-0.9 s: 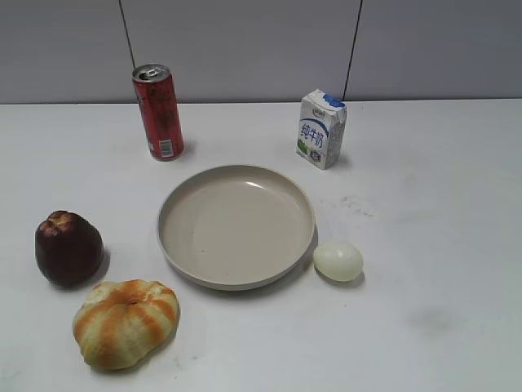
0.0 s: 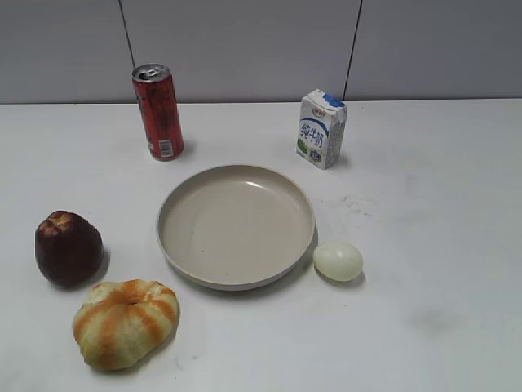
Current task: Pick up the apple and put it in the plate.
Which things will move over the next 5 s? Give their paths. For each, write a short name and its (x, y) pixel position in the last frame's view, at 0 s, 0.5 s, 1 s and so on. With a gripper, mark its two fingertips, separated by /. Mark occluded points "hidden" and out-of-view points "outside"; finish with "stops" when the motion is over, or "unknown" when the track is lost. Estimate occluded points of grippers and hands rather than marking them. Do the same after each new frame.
dark red apple: (69, 248) (69, 248) (69, 248) (68, 242) (99, 188) (219, 185) (227, 224) stops
robot's left gripper: outside outside (12, 215)/(65, 221) (41, 242)/(83, 247) (76, 179)/(115, 183) (202, 166)/(239, 177) (210, 207)/(252, 221) (154, 119)/(201, 132) outside outside outside

